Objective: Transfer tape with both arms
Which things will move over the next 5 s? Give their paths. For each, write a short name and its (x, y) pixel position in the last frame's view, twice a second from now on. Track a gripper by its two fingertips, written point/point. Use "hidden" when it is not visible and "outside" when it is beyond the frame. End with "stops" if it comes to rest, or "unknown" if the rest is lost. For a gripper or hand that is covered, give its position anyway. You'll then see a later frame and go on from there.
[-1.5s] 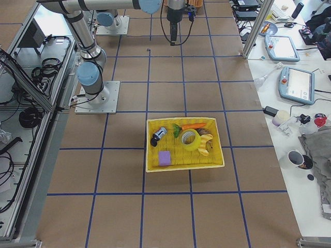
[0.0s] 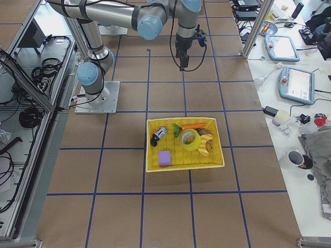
yellow tape roll: (190, 139) (190, 139) (190, 139) (190, 139) (190, 139) (190, 139) (189, 122) (189, 98) (190, 73) (189, 65) (187, 56)
robot's right gripper: (178, 57)/(182, 69) (187, 108)/(196, 121) (189, 131)/(199, 144) (184, 136)/(194, 149) (187, 139)/(197, 151) (189, 142)/(196, 150) (191, 142)/(194, 145) (188, 116)/(190, 119) (192, 69)/(192, 71) (191, 53)/(190, 55) (186, 52)/(185, 54)

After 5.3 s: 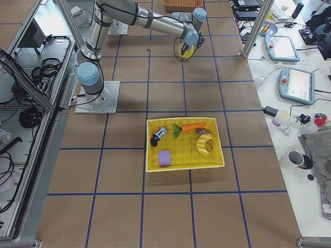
yellow tape roll: (186, 51) (185, 53) (185, 54) (185, 54) (185, 54) (185, 54) (187, 47) (188, 41) hidden hidden hidden
robot's left gripper: outside outside outside (184, 15)/(185, 20) (184, 32)/(186, 38) (184, 41)/(185, 47) (183, 48)/(184, 52) (186, 44)/(186, 45) (190, 21)/(190, 23) (187, 1)/(187, 2) outside
robot's right gripper: (183, 53)/(182, 54) (185, 50)/(182, 55) (190, 44)/(186, 53) (184, 38)/(183, 48) (177, 35)/(176, 46) (176, 33)/(175, 44) (176, 32)/(175, 42) stops

